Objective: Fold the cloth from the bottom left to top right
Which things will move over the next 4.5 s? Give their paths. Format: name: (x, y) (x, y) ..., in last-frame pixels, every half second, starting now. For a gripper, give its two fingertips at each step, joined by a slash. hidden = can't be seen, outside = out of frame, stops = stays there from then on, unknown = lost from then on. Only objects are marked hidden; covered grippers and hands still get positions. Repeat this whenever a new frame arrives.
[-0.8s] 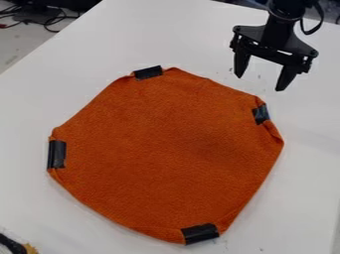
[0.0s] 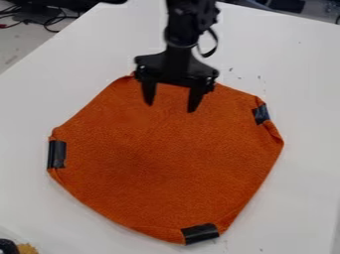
orange cloth with black tape: (165, 152) (165, 152) (165, 152) (165, 152) (165, 152) (156, 152) (158, 148) (171, 146) (179, 145) (179, 145)
black robot gripper: (149, 105)/(190, 112) (74, 124)/(116, 128) (24, 136)/(67, 137) (20, 157)/(57, 157) (28, 162)/(55, 162) (38, 151)/(48, 150) (55, 119)/(61, 119) (117, 116)/(123, 116) (156, 113)/(170, 115) (158, 108)/(193, 114)

